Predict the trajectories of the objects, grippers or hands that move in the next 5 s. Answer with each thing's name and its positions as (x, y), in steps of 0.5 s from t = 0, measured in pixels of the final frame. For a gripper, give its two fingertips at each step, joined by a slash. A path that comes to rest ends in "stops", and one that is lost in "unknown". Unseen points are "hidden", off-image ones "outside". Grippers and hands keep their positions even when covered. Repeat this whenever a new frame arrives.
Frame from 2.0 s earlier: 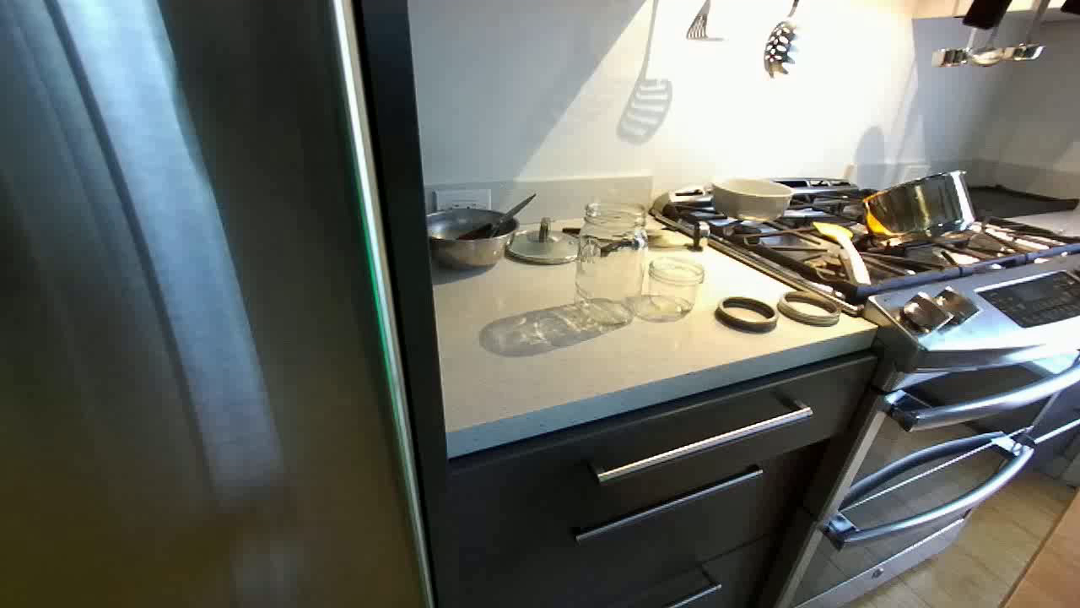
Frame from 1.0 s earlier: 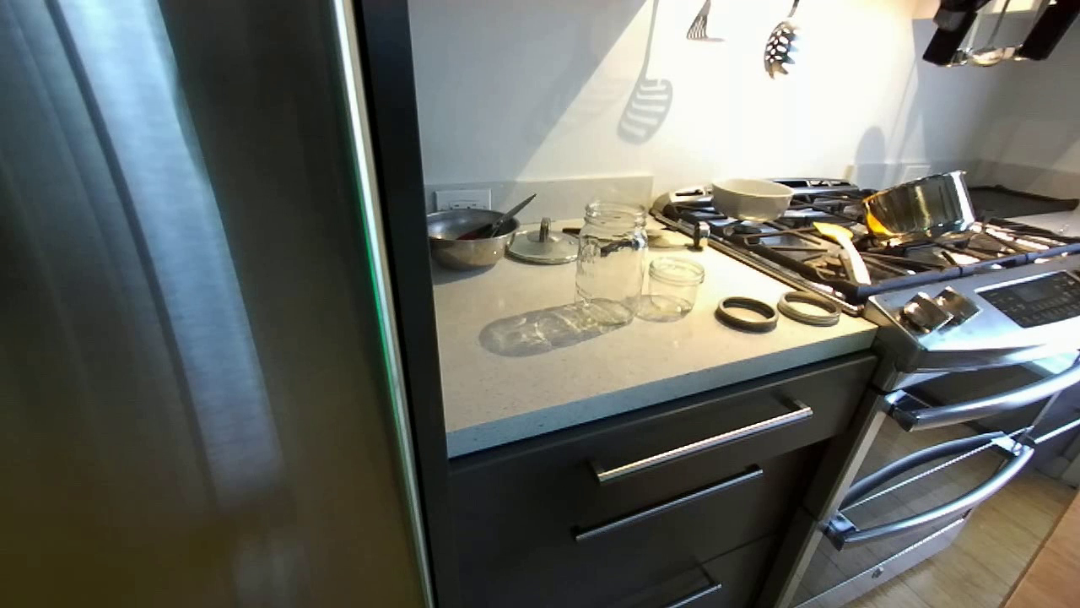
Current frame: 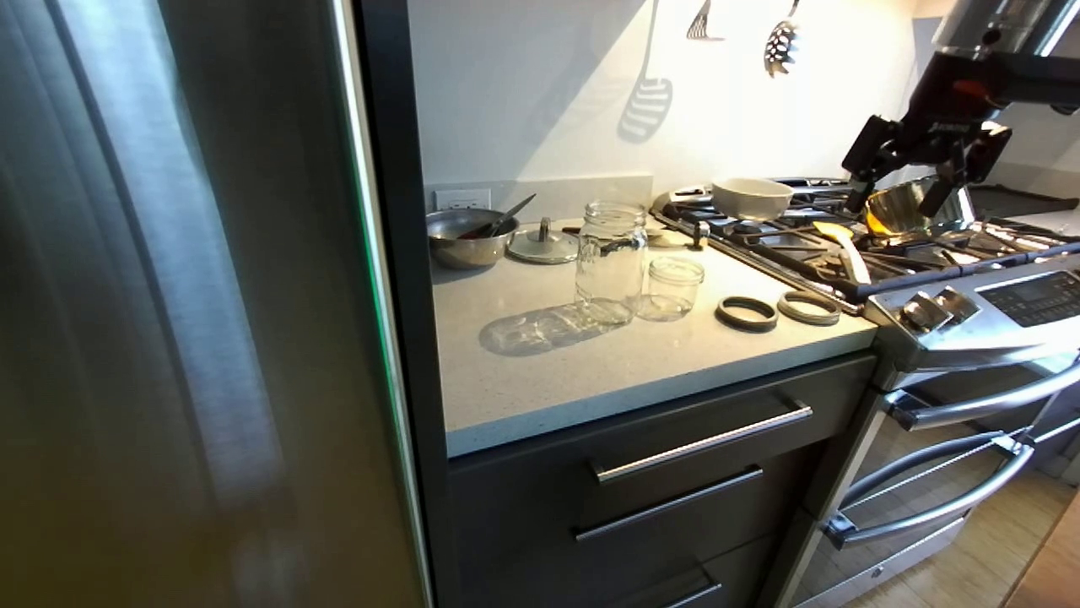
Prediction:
gripper: (920, 215)/(853, 213) (916, 235)/(850, 233) (902, 251)/(837, 242) (873, 273)/(810, 260) (853, 297)/(792, 283) (828, 317)/(769, 305) (808, 317)/(750, 308) (786, 316)/(757, 311) (797, 316)/(750, 309) (777, 321)/(765, 318) (775, 319)/(769, 318)

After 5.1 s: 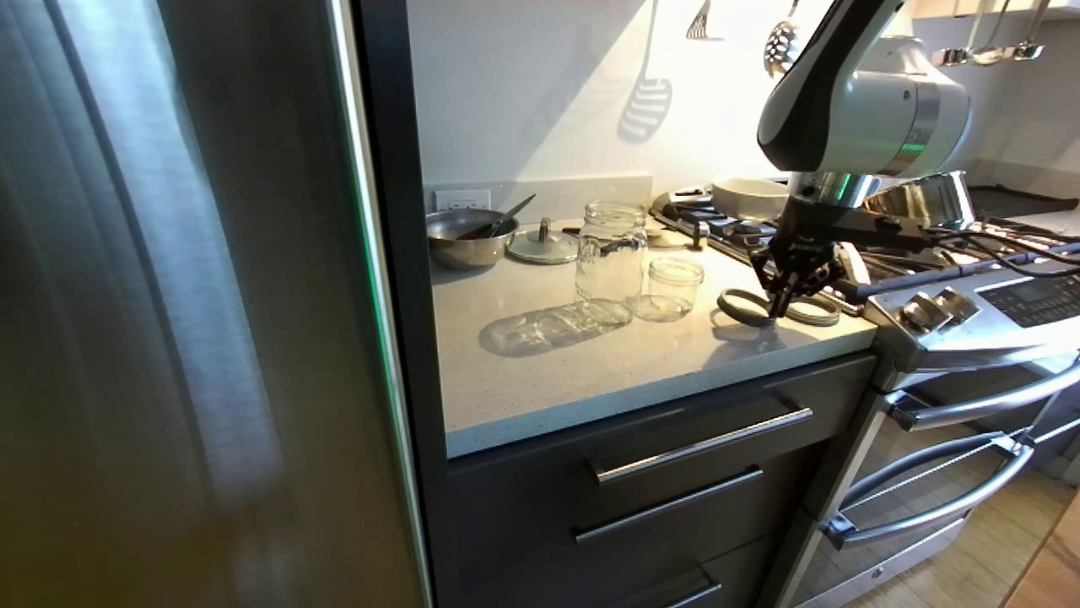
dark jar lid ring: (748, 307) (756, 280) (759, 221) (730, 187) (710, 175) (689, 177) (662, 186) (634, 195) (618, 202) stops
gripper: (776, 316)/(770, 316) (786, 282)/(781, 283) (788, 219)/(783, 221) (746, 169)/(741, 171) (749, 170)/(744, 172) (714, 173)/(709, 174) (680, 181)/(675, 183) (652, 190)/(648, 192) (644, 196)/(640, 197) stops

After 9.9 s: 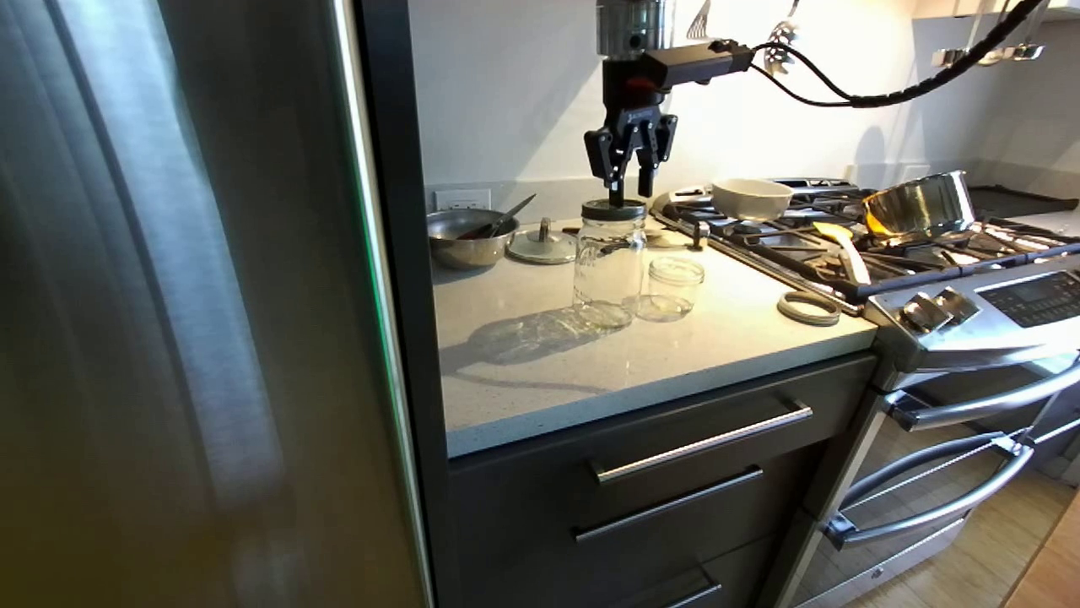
gripper: (644, 195)/(618, 205) (657, 187)/(618, 203) (663, 182)/(619, 200) (665, 185)/(621, 203) (666, 187)/(623, 205) (668, 190)/(625, 208) (668, 190)/(625, 208) (669, 165)/(626, 182) (730, 145)/(687, 160) (808, 169)/(768, 181) (802, 165)/(761, 176)

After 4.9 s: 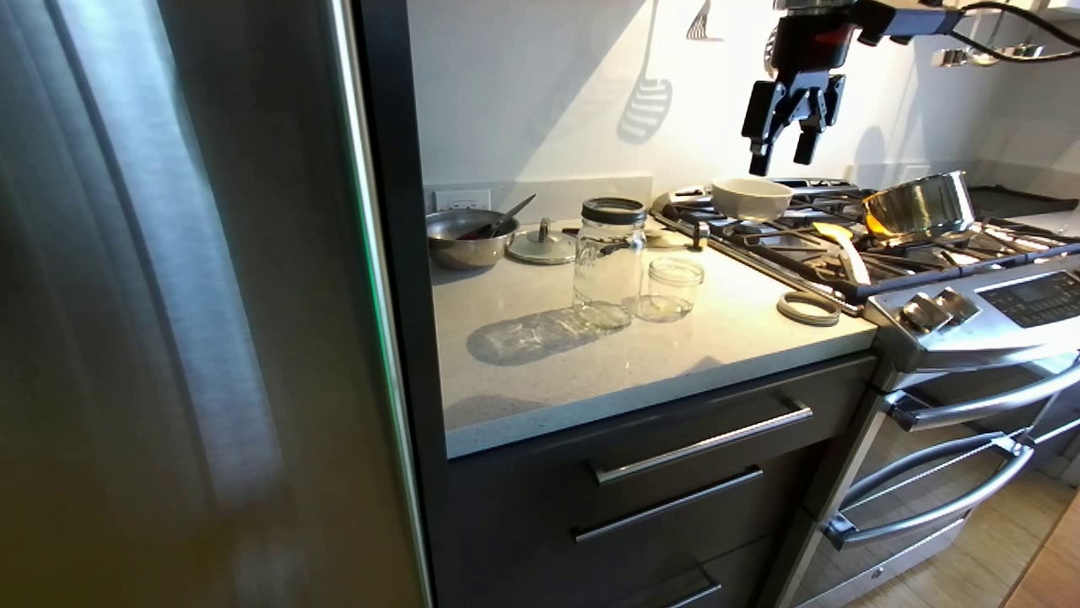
silver jar lid ring: (808, 309) (808, 309) (808, 309) (808, 309) (808, 309) (806, 301) (803, 292) (797, 282) (763, 255) (729, 232) (709, 259)
gripper: (800, 164)/(760, 176) (831, 200)/(779, 205) (845, 245)/(785, 243) (840, 277)/(780, 272) (825, 289)/(769, 281) (811, 295)/(761, 286) (793, 300)/(767, 295) (773, 292)/(769, 291) (753, 264)/(753, 264) (702, 235)/(702, 235) (677, 233)/(676, 233)

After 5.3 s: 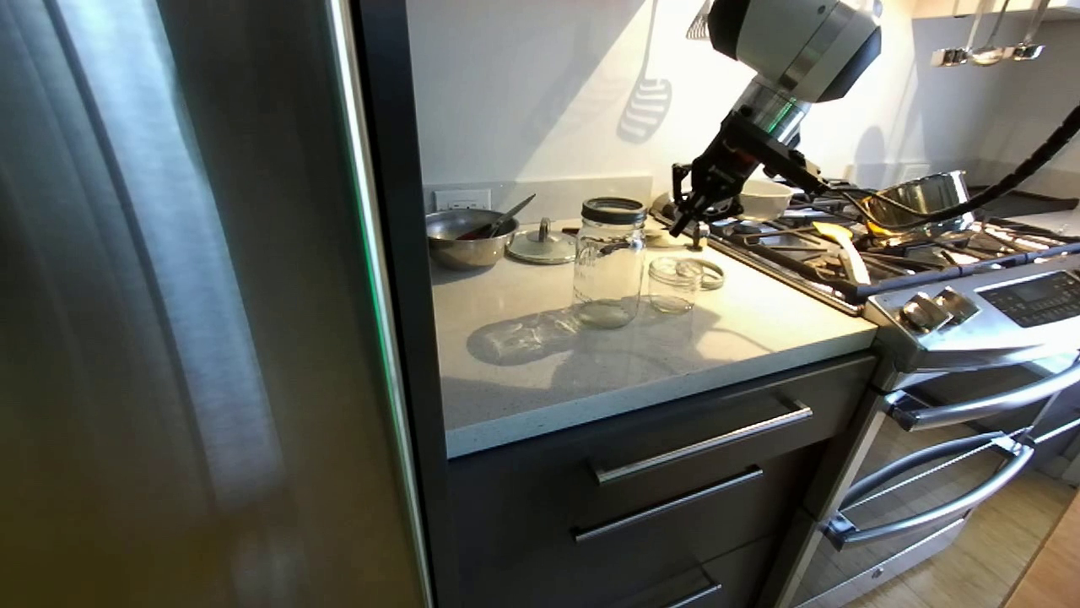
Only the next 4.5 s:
silver jar lid ring: (699, 274) (695, 265) (690, 263) (690, 263) (690, 263) (690, 263) (690, 263) (691, 261) (692, 254) (682, 247)
gripper: (673, 237)/(672, 236) (708, 240)/(692, 233) (786, 236)/(739, 226) (789, 234)/(737, 224) (776, 244)/(727, 235) (759, 260)/(712, 251) (738, 262)/(702, 256) (720, 267)/(709, 265) (715, 265)/(711, 264) (708, 260)/(704, 260)

